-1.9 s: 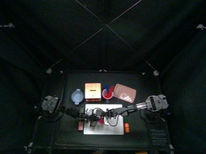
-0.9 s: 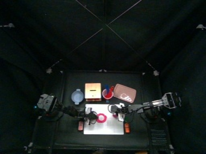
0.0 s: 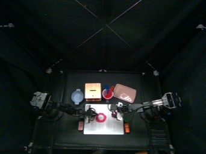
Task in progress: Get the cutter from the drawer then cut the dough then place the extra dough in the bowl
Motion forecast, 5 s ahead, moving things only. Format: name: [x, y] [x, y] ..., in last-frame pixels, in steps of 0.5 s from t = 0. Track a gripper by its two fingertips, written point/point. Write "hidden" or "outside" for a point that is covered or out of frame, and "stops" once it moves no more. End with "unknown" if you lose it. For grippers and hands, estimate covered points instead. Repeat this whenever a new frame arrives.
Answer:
pink dough ring: [101, 118] [101, 118] [101, 118] [101, 118] [100, 116] [92, 106] [84, 98] [78, 95] [77, 97] [78, 97] [79, 98]
robot's left gripper: [98, 112]/[97, 116] [100, 110]/[99, 117] [101, 110]/[100, 116] [101, 111]/[100, 117] [100, 113]/[100, 116] [95, 103]/[95, 107] [80, 93]/[81, 96] [78, 93]/[78, 96] [77, 94]/[78, 97] [77, 92]/[79, 98] [76, 94]/[79, 98]

